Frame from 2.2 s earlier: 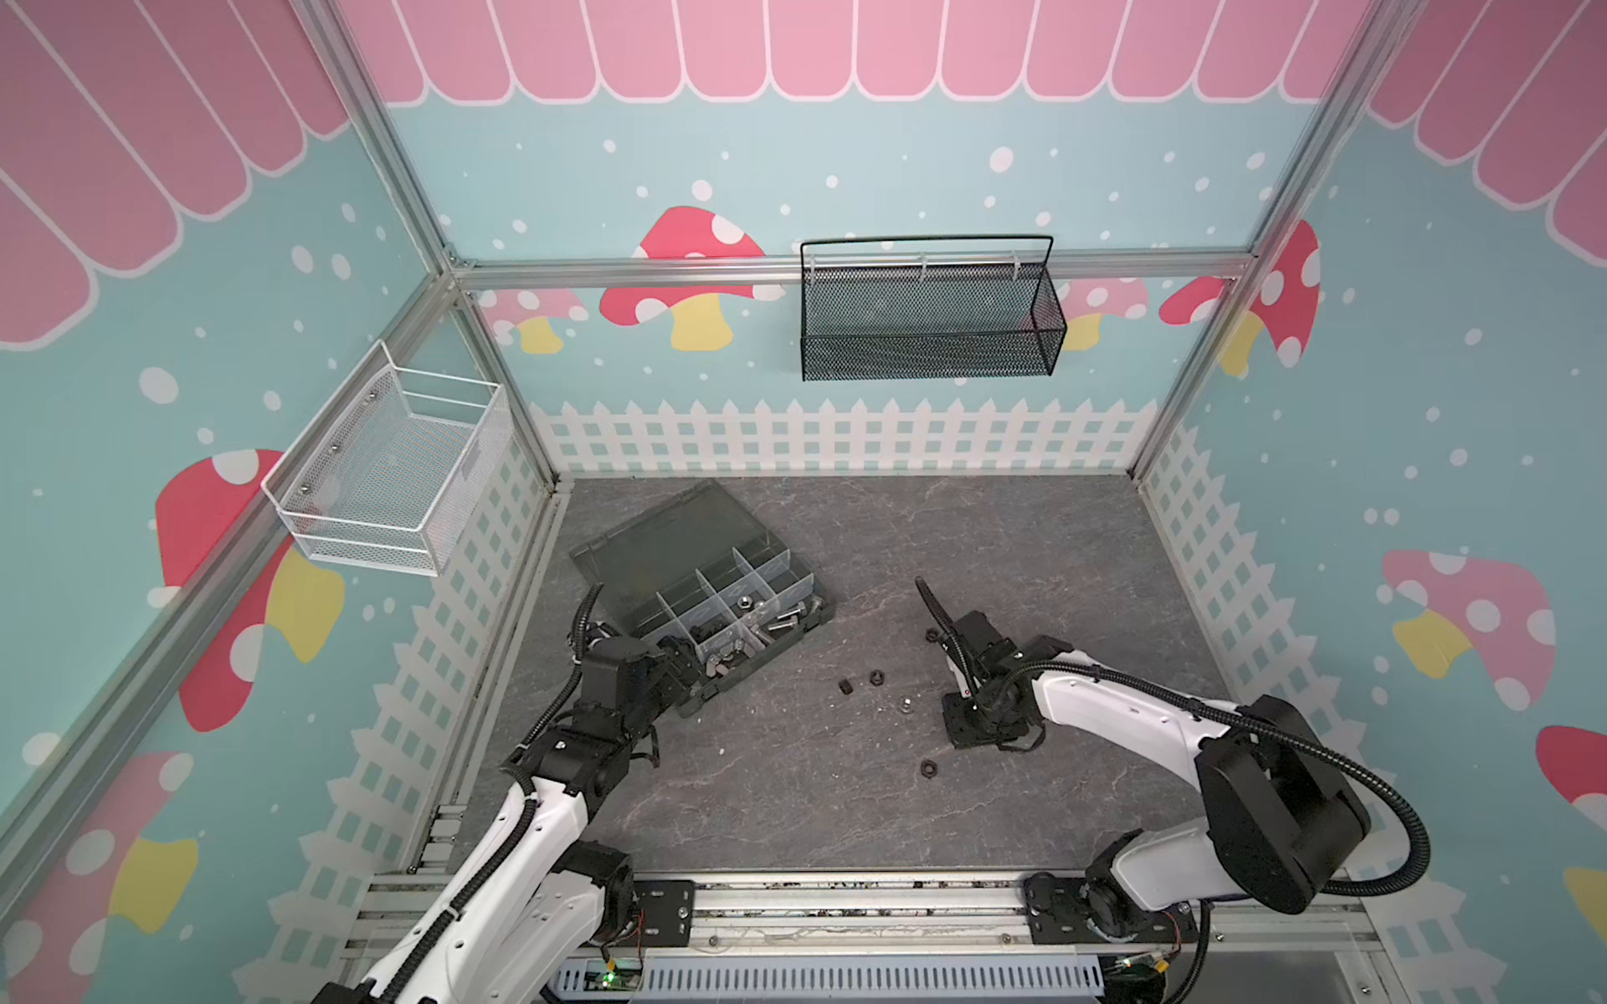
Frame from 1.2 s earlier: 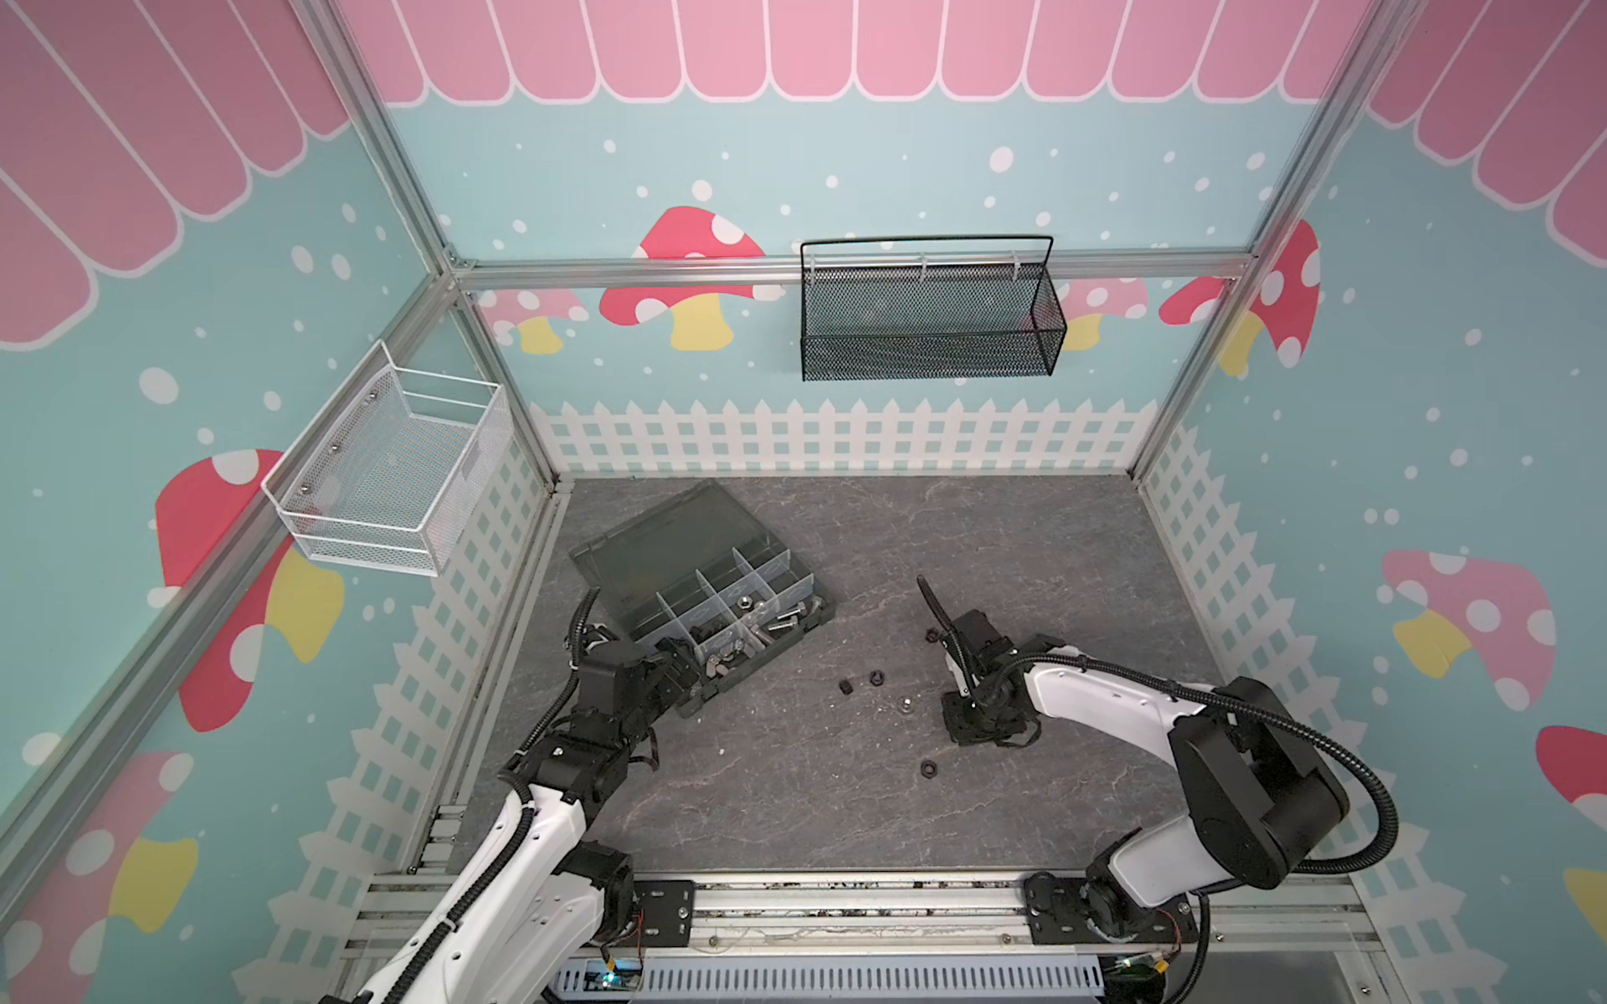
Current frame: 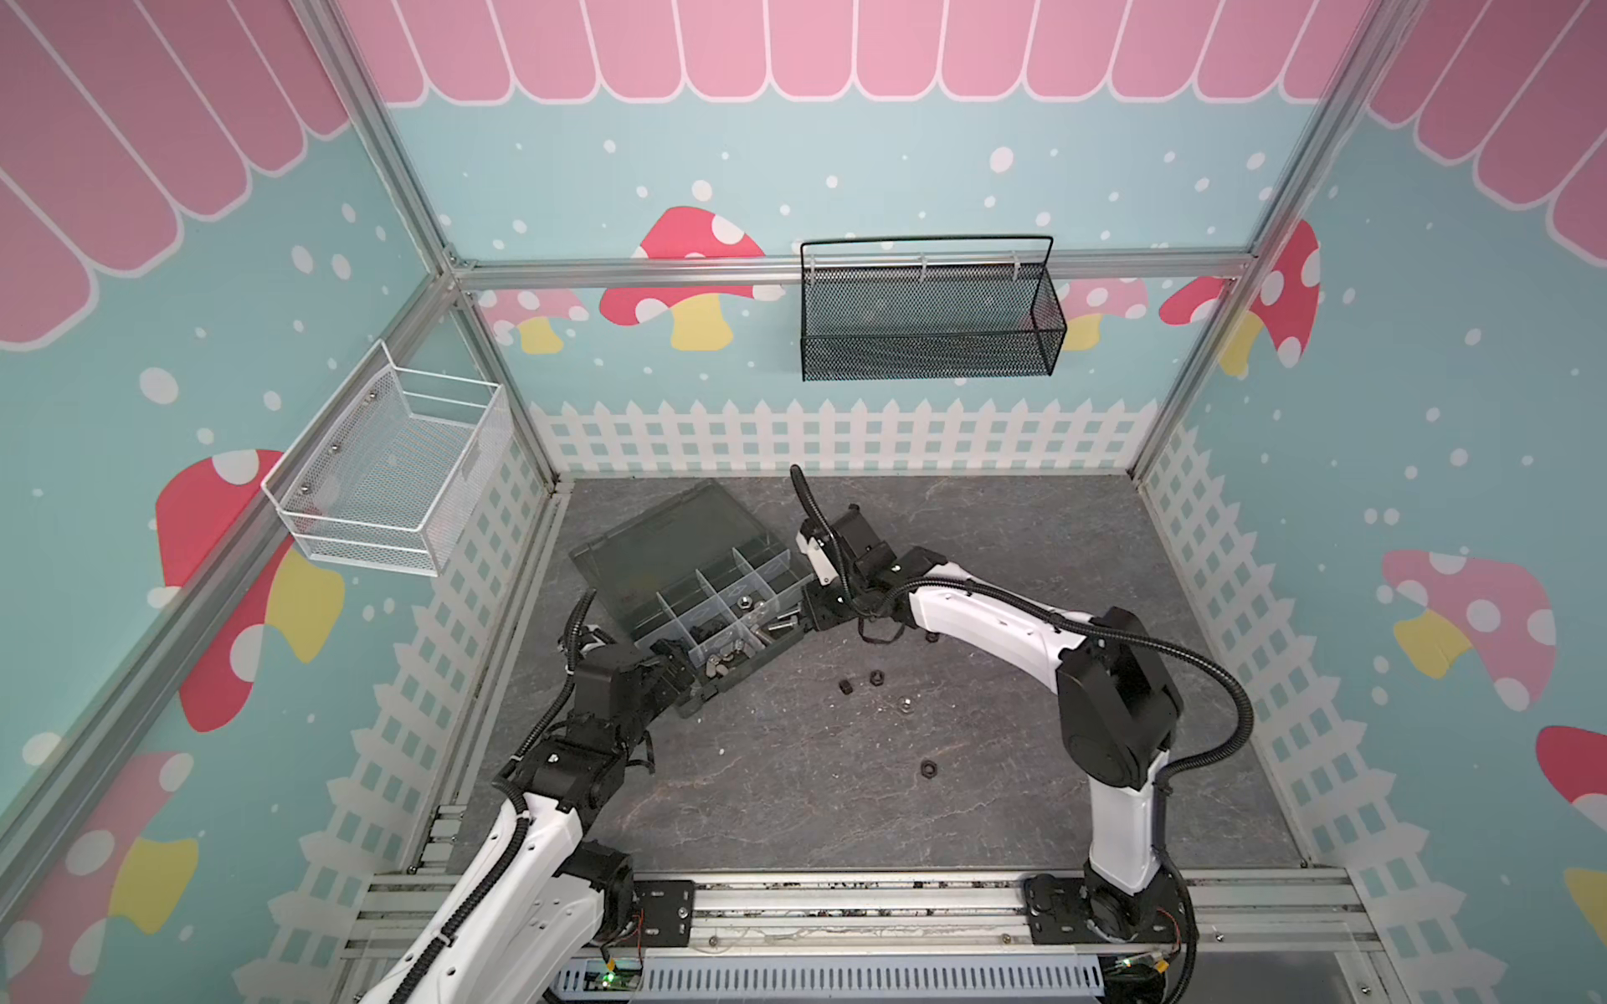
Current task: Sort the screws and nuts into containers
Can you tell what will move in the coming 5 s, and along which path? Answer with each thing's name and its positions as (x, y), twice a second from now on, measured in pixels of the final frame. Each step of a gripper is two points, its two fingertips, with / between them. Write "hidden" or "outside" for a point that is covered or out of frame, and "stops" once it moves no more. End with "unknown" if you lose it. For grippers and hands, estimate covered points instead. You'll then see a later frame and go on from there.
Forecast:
right gripper: (811, 615)/(808, 610) (753, 602)/(751, 597) (750, 603)/(747, 596) (768, 610)/(763, 597) (828, 642)/(822, 627) (872, 689)/(867, 673) (900, 715)/(895, 699) (903, 709)/(898, 696) (903, 705)/(901, 700) (899, 700)/(896, 695) (879, 681)/(876, 676)

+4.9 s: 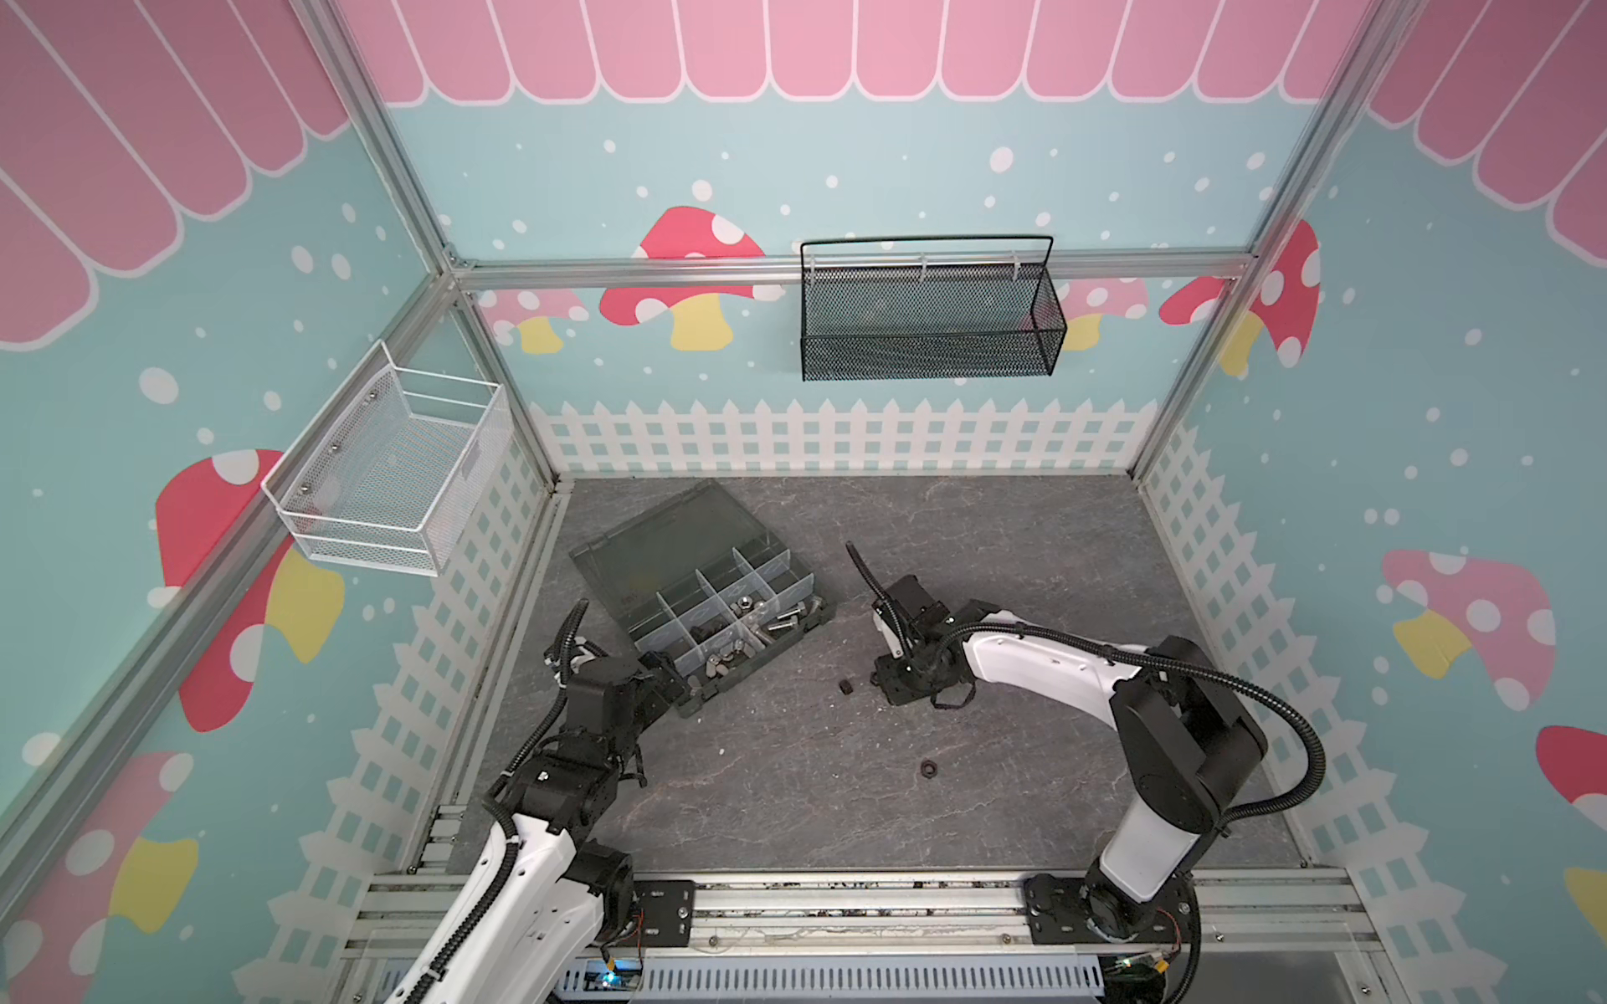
left gripper: (670, 660)/(683, 678) (670, 660)/(683, 678) (670, 660)/(683, 678) (670, 660)/(683, 678) (670, 660)/(683, 678) (698, 654)/(709, 673) (785, 650)/(789, 672) (861, 663)/(859, 685) (865, 675)/(860, 695) (855, 680)/(852, 693) (820, 661)/(821, 669)
right gripper: (889, 690)/(886, 685) (839, 645)/(836, 640) (793, 621)/(791, 615) (748, 597)/(746, 590) (786, 610)/(780, 597) (839, 625)/(833, 603) (909, 634)/(908, 608) (944, 633)/(947, 607) stops

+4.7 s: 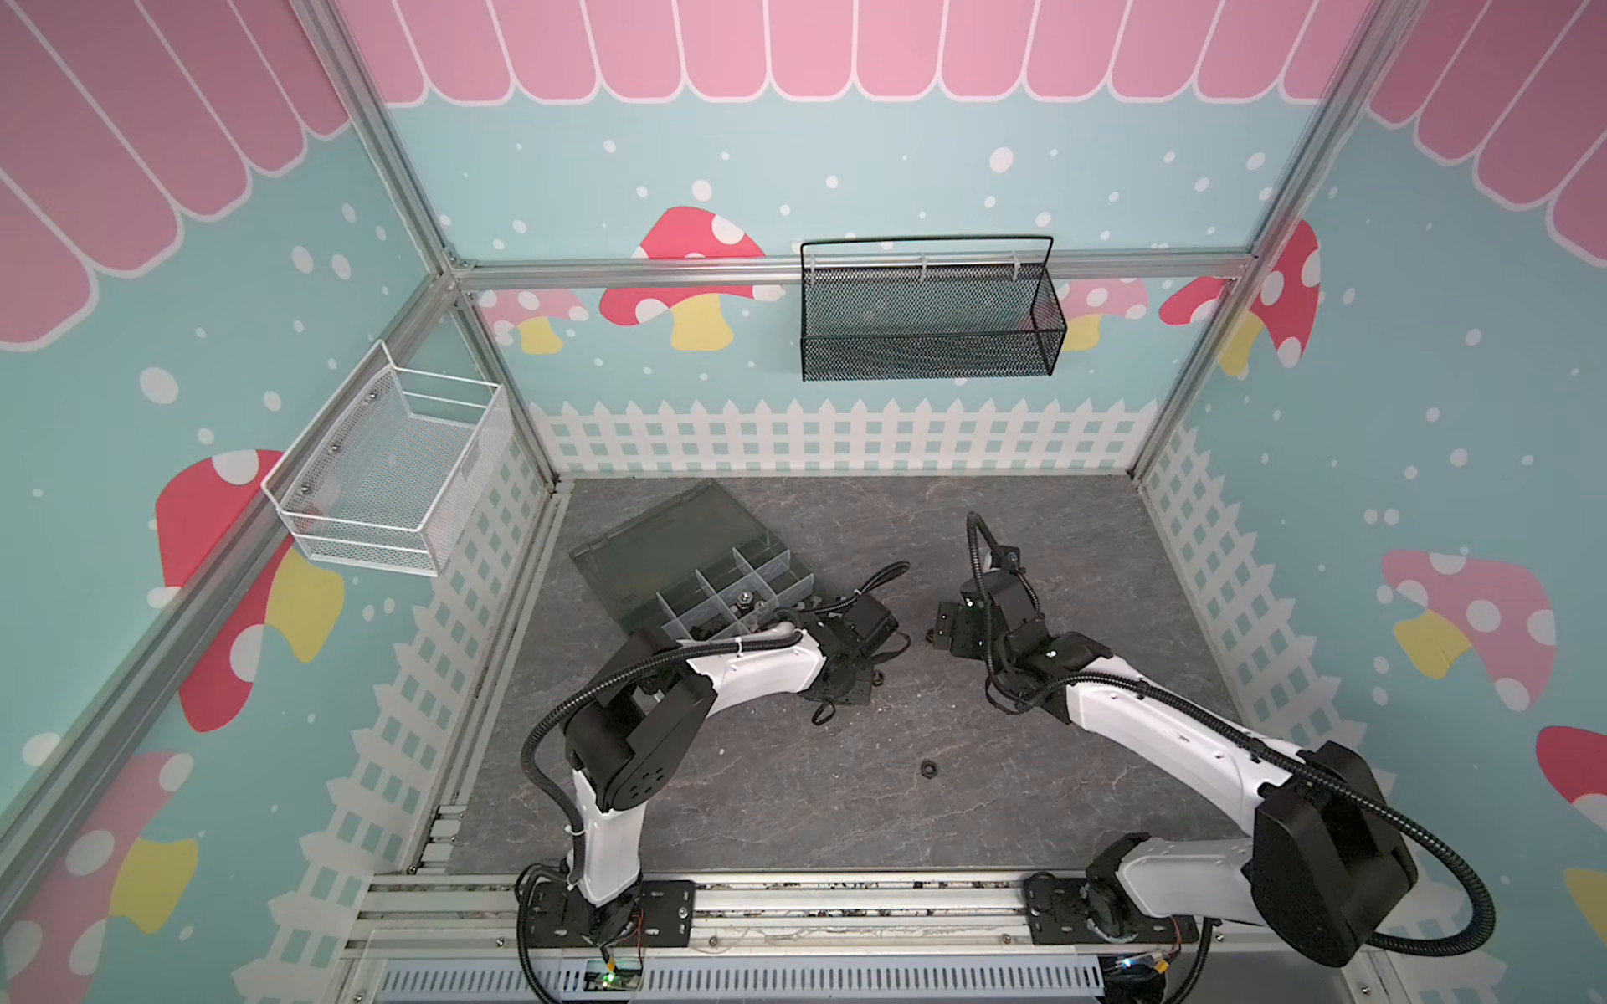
left gripper: (851, 683)/(849, 693) (799, 646)/(802, 654) (746, 610)/(756, 615) (681, 617)/(691, 619) (661, 636)/(674, 639) (684, 646)/(700, 655) (748, 643)/(761, 660) (908, 708)/(896, 728) (945, 759)/(929, 775) (941, 771)/(925, 784) (935, 771)/(926, 779)
right gripper: (937, 638)/(939, 612) (933, 640)/(935, 614) (929, 643)/(932, 615) (929, 644)/(932, 616) (929, 645)/(932, 617) (938, 641)/(941, 614) (959, 633)/(964, 605) (993, 626)/(1002, 599) (1008, 633)/(1018, 605) stops

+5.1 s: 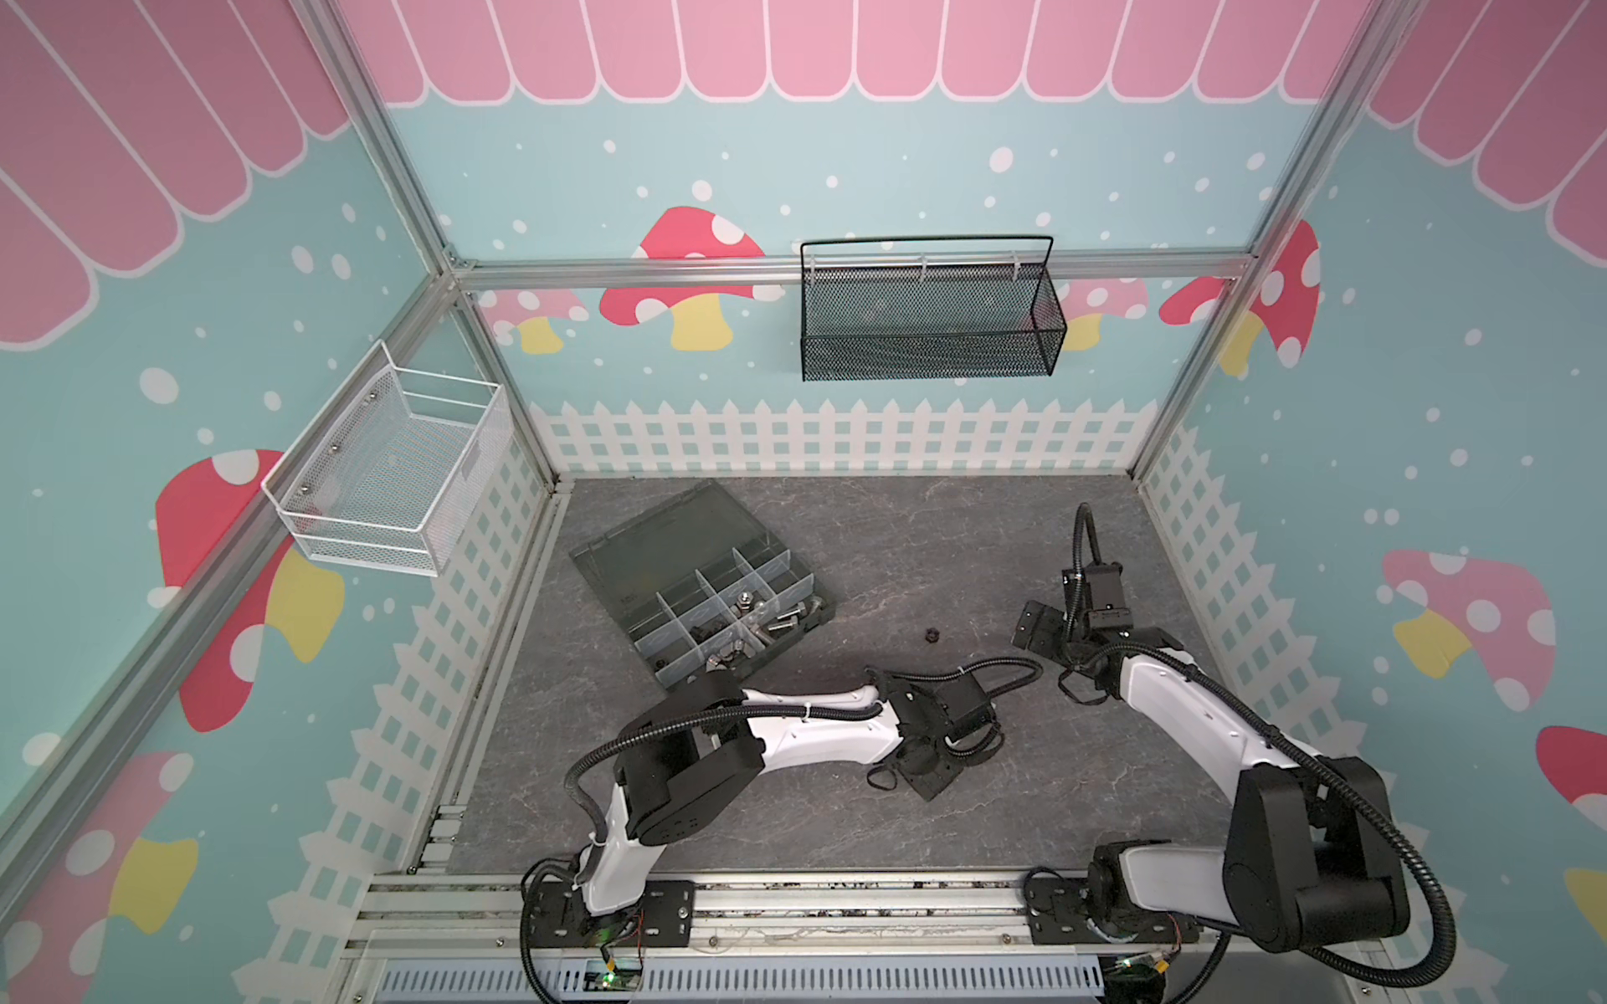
left gripper: (934, 771)/(927, 778) (922, 777)/(914, 784) (889, 744)/(881, 751) (807, 685)/(804, 695) (706, 649)/(710, 659) (678, 653)/(686, 660) (658, 653)/(665, 658) stops
right gripper: (1017, 638)/(1027, 610) (1015, 638)/(1025, 608) (1012, 638)/(1022, 607) (1010, 638)/(1020, 609) (1007, 640)/(1017, 610) (1004, 640)/(1014, 610) (1004, 640)/(1014, 610) (1002, 640)/(1012, 610) (972, 658)/(974, 627) (945, 652)/(946, 624) (930, 646)/(930, 621)

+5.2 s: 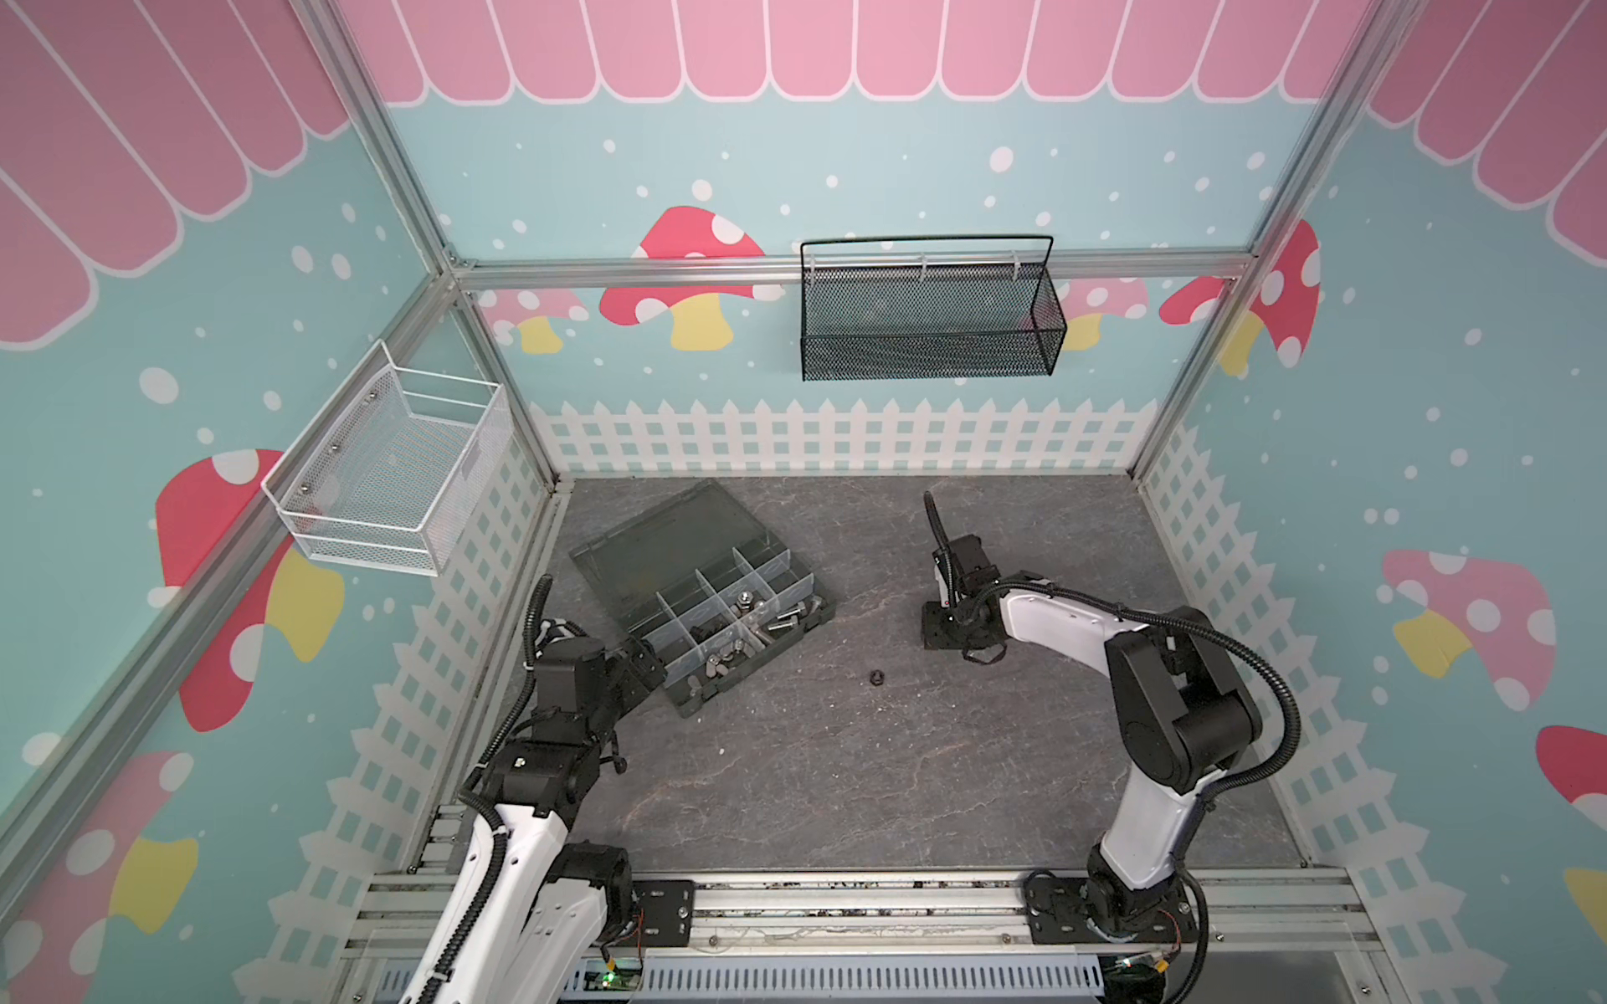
right gripper: (927, 643)/(927, 620) (924, 640)/(924, 620) (919, 638)/(917, 620) (917, 638)/(914, 622) (916, 638)/(914, 627) (916, 640)/(914, 630) (900, 637)/(897, 627) (816, 620)/(811, 610) (696, 648)/(691, 640) (670, 655)/(665, 648) (672, 653)/(664, 642)

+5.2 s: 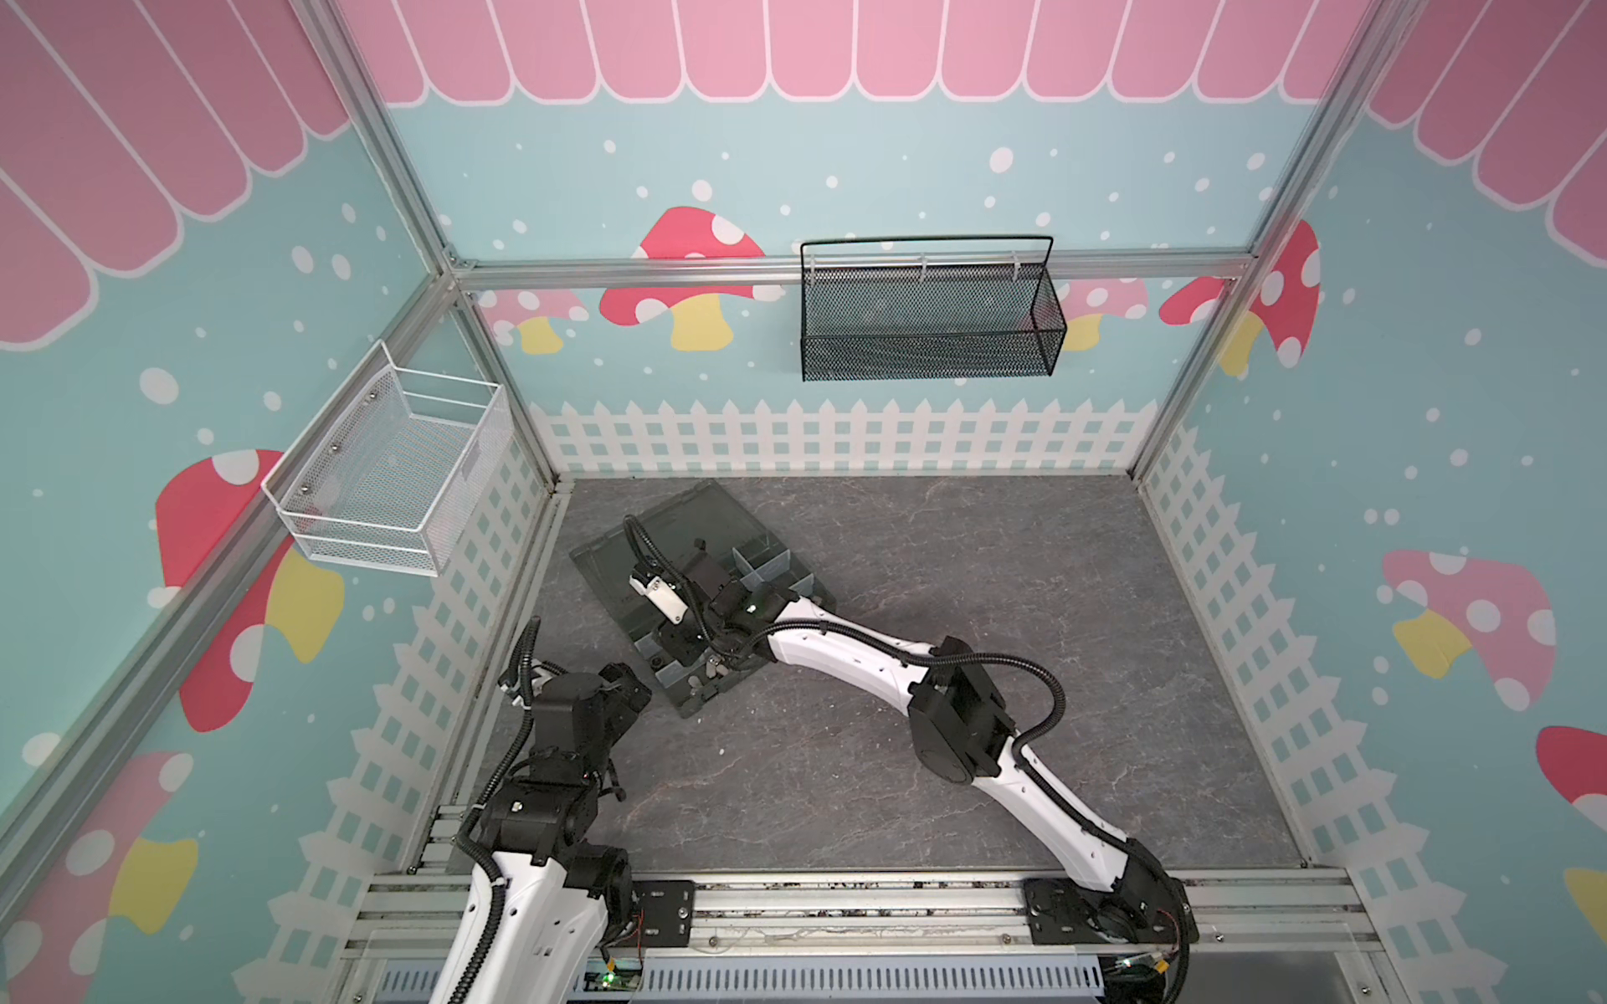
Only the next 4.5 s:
right gripper: (673, 653)/(663, 640) (753, 635)/(743, 617) (824, 658)/(816, 638) (894, 680)/(889, 658) (889, 693)/(884, 670) (881, 688)/(876, 668) (873, 681)/(868, 670) (862, 683)/(857, 673) (834, 680)/(829, 670) (744, 651)/(739, 641)

